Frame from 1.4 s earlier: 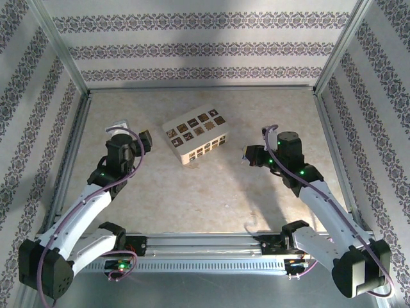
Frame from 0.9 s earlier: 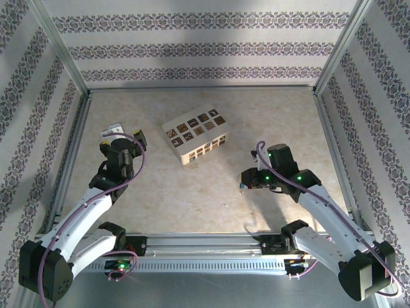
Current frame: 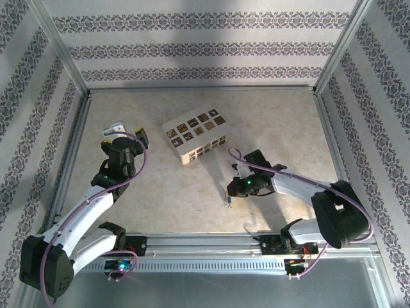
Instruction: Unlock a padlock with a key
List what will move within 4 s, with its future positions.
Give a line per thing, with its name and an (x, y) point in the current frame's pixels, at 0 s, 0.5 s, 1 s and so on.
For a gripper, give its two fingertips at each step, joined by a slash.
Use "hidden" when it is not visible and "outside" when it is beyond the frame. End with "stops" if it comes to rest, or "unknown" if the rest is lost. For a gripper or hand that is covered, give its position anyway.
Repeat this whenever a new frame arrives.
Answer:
robot's left gripper: (98, 146)/(119, 132) (98, 145)/(120, 132) (98, 146)/(120, 132) (92, 151)/(114, 136) (89, 158)/(110, 143) (92, 161)/(113, 149) (99, 159)/(121, 150) (113, 149)/(136, 144) (110, 156)/(132, 151)
robot's right gripper: (226, 193)/(226, 193) (223, 192)/(225, 192) (224, 184)/(229, 184) (239, 160)/(249, 160) (268, 139)/(292, 142) (272, 146)/(295, 148) (265, 143)/(286, 143) (266, 137)/(288, 138) (266, 137)/(288, 138)

